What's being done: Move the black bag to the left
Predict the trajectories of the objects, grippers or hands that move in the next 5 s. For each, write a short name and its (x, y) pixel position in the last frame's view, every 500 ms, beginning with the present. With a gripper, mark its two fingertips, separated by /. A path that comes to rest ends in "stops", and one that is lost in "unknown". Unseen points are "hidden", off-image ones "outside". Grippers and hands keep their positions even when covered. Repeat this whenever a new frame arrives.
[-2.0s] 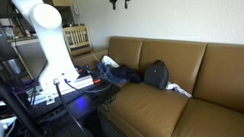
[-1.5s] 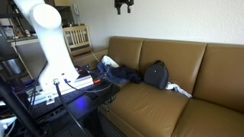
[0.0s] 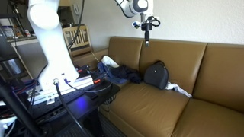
gripper: (148, 47)/(148, 46) (150, 48)/(150, 47) (148, 60)/(153, 58) (156, 60)/(162, 56) (158, 63)/(164, 60) (158, 66)/(164, 62) stops

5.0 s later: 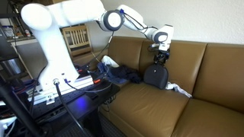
black bag: (156, 76) (156, 76) (156, 75) (155, 72) (153, 59) (146, 52) (138, 54) (125, 57) (113, 53) (113, 53) (111, 52)
gripper: (157, 65)/(164, 64) (158, 64)/(162, 63) (159, 63)/(161, 63) (158, 61)/(160, 60) (157, 45)/(158, 44) (147, 39)/(147, 38) (142, 42)/(142, 41) (124, 45)/(124, 45) (113, 42)/(112, 42) (113, 42)/(112, 42) (108, 42)/(107, 41)

